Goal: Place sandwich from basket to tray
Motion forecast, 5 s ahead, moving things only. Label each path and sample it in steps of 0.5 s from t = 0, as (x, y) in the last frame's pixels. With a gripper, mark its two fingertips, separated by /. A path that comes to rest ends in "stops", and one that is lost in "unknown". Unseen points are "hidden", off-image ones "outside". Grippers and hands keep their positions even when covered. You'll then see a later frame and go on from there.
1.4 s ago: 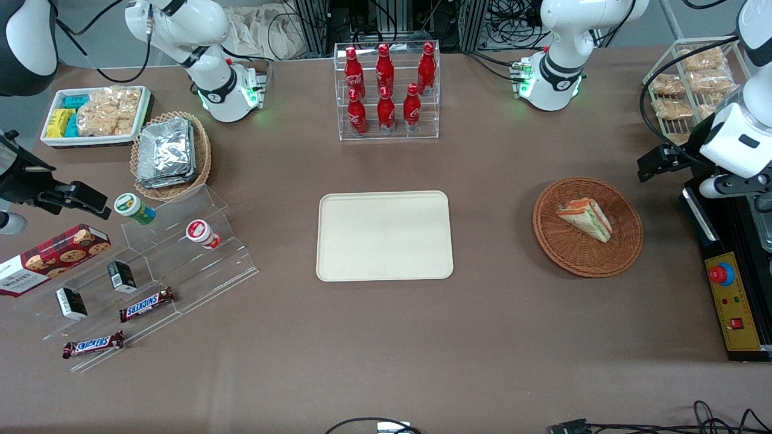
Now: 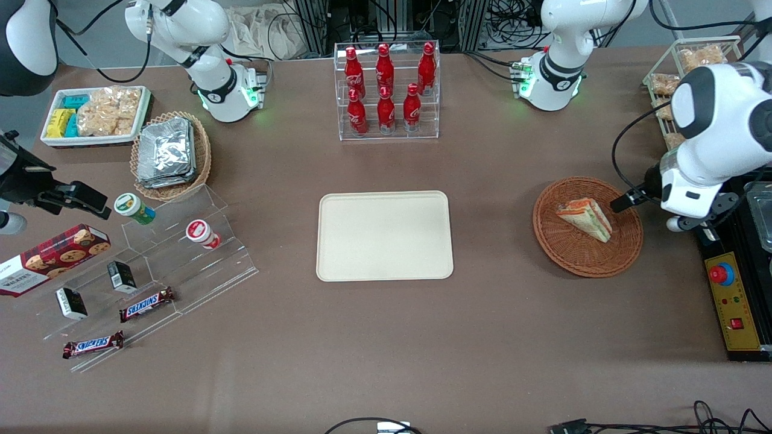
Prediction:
triangular sandwich: (586, 218) (586, 218) (586, 218) (586, 218) (586, 218) (594, 218) (585, 218) (539, 220) (482, 221) (444, 219) (426, 218)
gripper: (614, 208)/(646, 190) (600, 215)/(624, 193) (587, 218)/(606, 195) (579, 222)/(596, 200) (579, 219)/(591, 206) (588, 215)/(593, 210) (582, 206)/(588, 204) (534, 203)/(541, 202) (476, 201)/(482, 201) (436, 201)/(441, 202) (423, 205)/(428, 206)

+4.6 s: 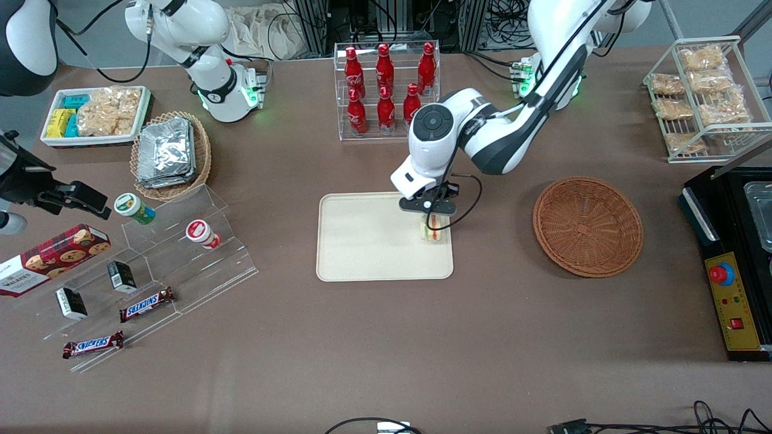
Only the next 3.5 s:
gripper: (427, 202)/(433, 202) (421, 206)/(426, 207) (418, 207)/(426, 208) (404, 217)/(434, 215) (445, 252)/(480, 239) (523, 264)/(559, 246) (564, 254)/(605, 238) (626, 217)/(672, 209)

